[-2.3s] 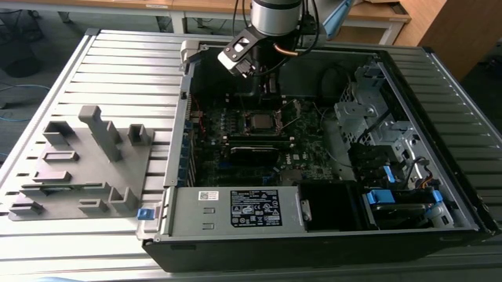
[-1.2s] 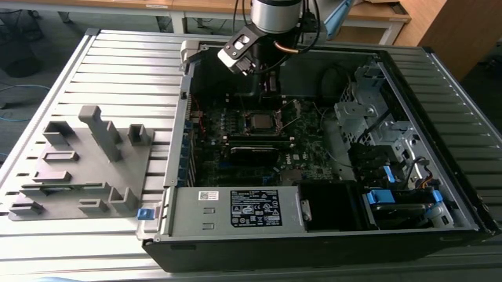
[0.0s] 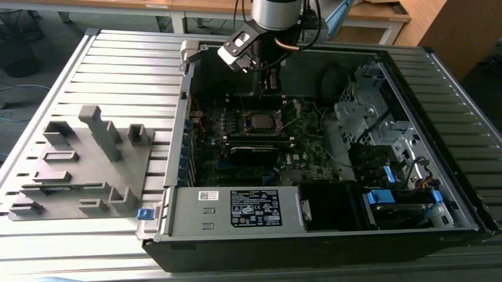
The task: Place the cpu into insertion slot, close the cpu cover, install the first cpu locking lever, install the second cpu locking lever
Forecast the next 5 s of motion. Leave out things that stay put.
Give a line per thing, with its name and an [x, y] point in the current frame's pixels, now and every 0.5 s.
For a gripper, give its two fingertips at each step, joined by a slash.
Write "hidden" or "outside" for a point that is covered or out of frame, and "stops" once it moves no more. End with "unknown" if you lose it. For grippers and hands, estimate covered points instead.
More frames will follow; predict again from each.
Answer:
gripper: [266, 100]/[266, 100] [266, 100]/[266, 100] [268, 100]/[268, 100] [270, 100]/[270, 100] [274, 100]/[274, 100] [278, 100]/[278, 100] [283, 100]/[283, 100] [288, 100]/[288, 100] [292, 100]/[292, 100] [296, 100]/[296, 100] [300, 100]/[300, 100]

